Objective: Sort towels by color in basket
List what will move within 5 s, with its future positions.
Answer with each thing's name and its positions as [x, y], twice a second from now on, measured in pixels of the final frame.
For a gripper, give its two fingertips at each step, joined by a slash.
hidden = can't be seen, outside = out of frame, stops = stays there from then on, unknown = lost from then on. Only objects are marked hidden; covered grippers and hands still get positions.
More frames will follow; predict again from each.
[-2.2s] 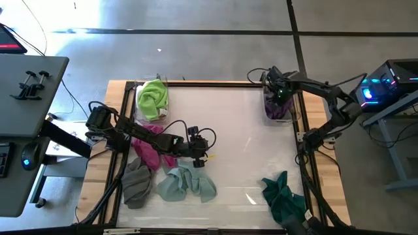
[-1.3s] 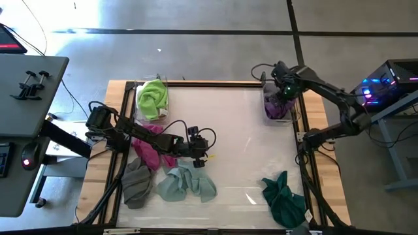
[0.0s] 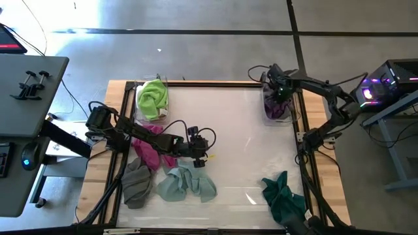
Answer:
dark green towel: [284, 200] [284, 200] [284, 200] [284, 200] [284, 200] [284, 200] [284, 200] [284, 201] [276, 195] [254, 171] [232, 147]
robot's left gripper: [208, 142]/[209, 147] [208, 142]/[209, 147] [208, 142]/[209, 147] [209, 142]/[210, 148] [215, 143]/[216, 149] [213, 145]/[214, 151] [213, 145]/[214, 151] [213, 145]/[214, 151] [214, 143]/[216, 149] [224, 147]/[224, 154] [227, 164]/[224, 170]
robot's right gripper: [279, 101]/[280, 101] [278, 95]/[282, 93] [269, 110]/[273, 108] [269, 104]/[273, 102] [262, 119]/[263, 114] [262, 176]/[258, 170] [258, 180]/[258, 172] [283, 197]/[287, 188] [265, 184]/[265, 183] [243, 147]/[244, 147] [232, 143]/[234, 138]

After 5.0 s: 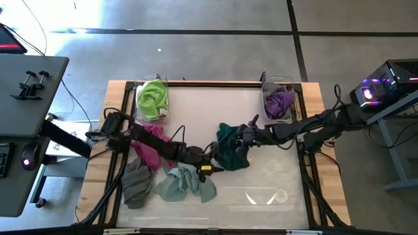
dark green towel: [232, 147] [231, 146] [233, 145] [233, 141] [228, 136] [222, 138] [222, 140] [226, 145] stops
robot's left gripper: [227, 164]/[224, 170] [227, 157]/[223, 165] [234, 156]/[232, 161] [233, 156]/[233, 156] [229, 159]/[225, 165] [229, 155]/[225, 160] [229, 146]/[227, 153] [227, 141]/[226, 148] [221, 146]/[220, 148] stops
robot's right gripper: [232, 143]/[234, 138] [236, 152]/[236, 143] [239, 170]/[237, 160] [233, 157]/[234, 149] [233, 148]/[233, 148] [226, 148]/[226, 147] [228, 151]/[229, 151] [229, 156]/[229, 155] [236, 159]/[236, 153] [238, 163]/[237, 156] [228, 156]/[227, 144]

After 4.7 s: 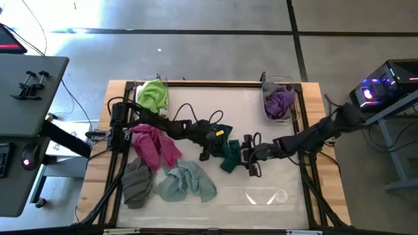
dark green towel: [227, 148] [224, 144] [221, 142] [219, 145] [217, 148] [216, 151] [239, 137] [260, 124] [268, 114] [276, 103] [277, 97]
robot's left gripper: [220, 149]/[220, 149] [222, 149]/[222, 149] [212, 137]/[213, 140] [212, 135]/[212, 136] [219, 141]/[219, 142] [216, 144]/[216, 144] [205, 139]/[205, 139] [215, 150]/[215, 150] stops
robot's right gripper: [234, 163]/[233, 152] [227, 152]/[226, 142] [228, 152]/[228, 151] [228, 157]/[228, 155] [220, 157]/[220, 145] [216, 155]/[216, 146] [225, 154]/[225, 153] [267, 112]/[268, 111] [282, 93]/[282, 93] [276, 96]/[281, 94] [283, 88]/[292, 85]

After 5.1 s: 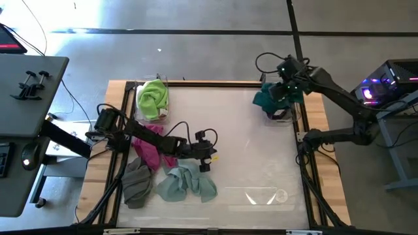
robot's right gripper: [279, 89]/[286, 86] [274, 99]/[274, 99] [271, 95]/[274, 94] [261, 98]/[266, 94] [248, 118]/[252, 112] [254, 106]/[258, 101] [261, 96]/[268, 91] [272, 100]/[278, 98] [266, 101]/[273, 99] [277, 94]/[283, 91] [275, 97]/[275, 96]

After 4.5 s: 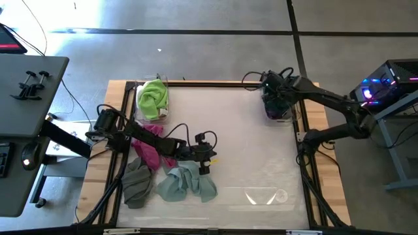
robot's left gripper: [216, 154]/[216, 154] [216, 154]/[216, 154] [216, 154]/[216, 154] [216, 154]/[216, 154] [216, 155]/[216, 155] [216, 155]/[216, 155] [214, 153]/[214, 153] [197, 141]/[197, 141] [197, 127]/[197, 127] [202, 113]/[202, 113] [205, 120]/[205, 120]
robot's right gripper: [277, 94]/[283, 91] [275, 97]/[275, 96] [274, 97]/[278, 95] [280, 87]/[285, 86] [280, 92]/[281, 92] [278, 89]/[283, 88] [275, 89]/[279, 87] [267, 103]/[270, 100] [234, 121]/[235, 117] [237, 112]/[240, 105] [239, 109]/[243, 103]

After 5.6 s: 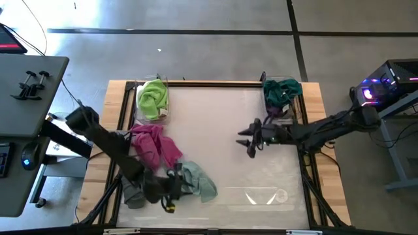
light blue towel: [186, 182] [189, 179] [201, 176] [205, 181] [196, 183] [196, 181] [204, 178] [215, 174] [218, 173] [217, 172] [211, 173]
robot's left gripper: [195, 187]/[194, 192] [195, 171]/[199, 180] [208, 171]/[209, 172] [209, 183]/[209, 183] [202, 180]/[202, 180] [198, 190]/[198, 197] [194, 196]/[193, 201] [213, 177]/[213, 182] [215, 182]/[215, 187] [215, 183]/[215, 189] [206, 189]/[206, 196]
robot's right gripper: [236, 141]/[238, 134] [235, 153]/[236, 146] [233, 171]/[233, 163] [230, 186]/[228, 177] [206, 189]/[205, 178] [218, 175]/[218, 175] [218, 183]/[218, 183] [219, 190]/[219, 188] [217, 183]/[217, 178] [216, 189]/[214, 179] [212, 184]/[212, 184]

